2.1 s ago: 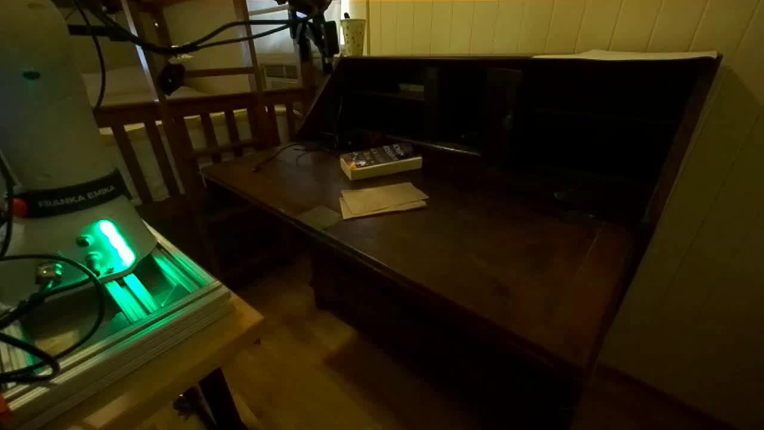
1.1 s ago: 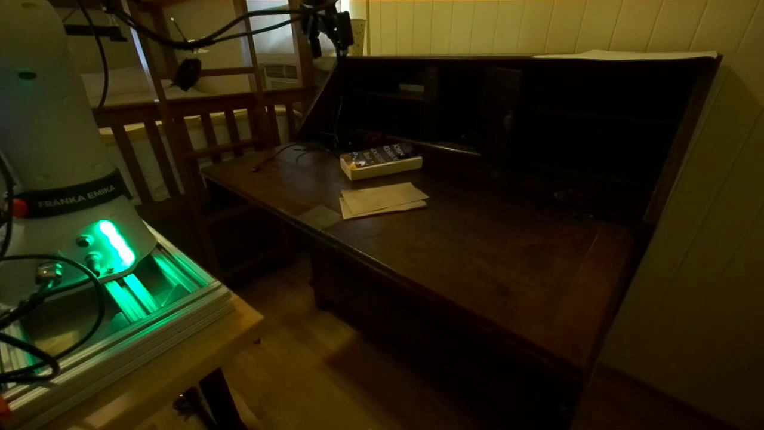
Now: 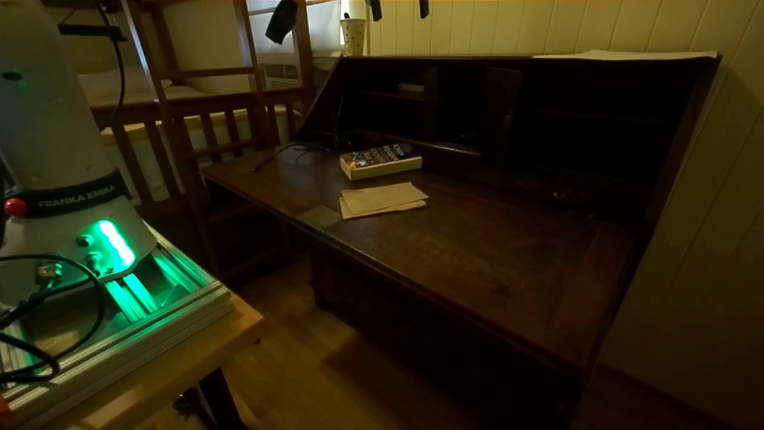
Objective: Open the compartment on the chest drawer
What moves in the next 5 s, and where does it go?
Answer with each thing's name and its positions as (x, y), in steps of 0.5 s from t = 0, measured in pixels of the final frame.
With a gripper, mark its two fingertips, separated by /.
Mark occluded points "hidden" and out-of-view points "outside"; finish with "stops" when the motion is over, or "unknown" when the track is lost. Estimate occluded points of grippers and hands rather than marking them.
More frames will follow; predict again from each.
black two-finger robot gripper: (377, 20)/(425, 18) (377, 20)/(425, 18) outside outside (472, 18)/(516, 0) (472, 32)/(515, 16) (472, 56)/(513, 44) (477, 65)/(519, 56) (480, 72)/(524, 63) (476, 75)/(522, 68) (468, 71)/(514, 64)

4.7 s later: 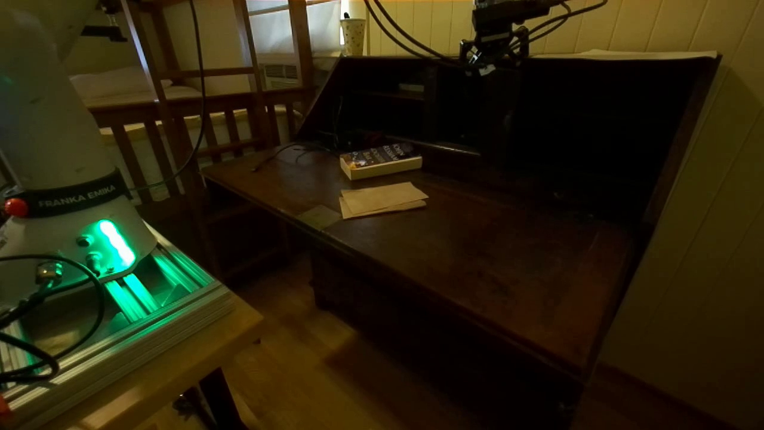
small dark wooden compartment door: (500, 117) (497, 117) (493, 117) (492, 117) (492, 117) (479, 116) (464, 112) stops
black two-finger robot gripper: (473, 76)/(519, 70) (464, 65)/(509, 58) (456, 54)/(499, 45) (466, 60)/(512, 49) (463, 75)/(509, 67) (443, 82)/(490, 76) (427, 78)/(475, 75) (422, 72)/(466, 72) (428, 71)/(471, 71) (428, 63)/(469, 60) (430, 81)/(465, 76)

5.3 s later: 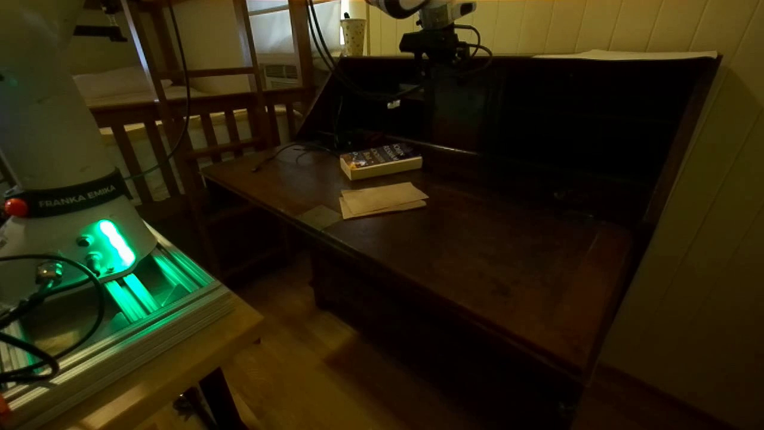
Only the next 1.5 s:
black two-finger robot gripper: (432, 92)/(462, 87) (440, 94)/(466, 88) (419, 99)/(447, 97) (394, 94)/(425, 96)

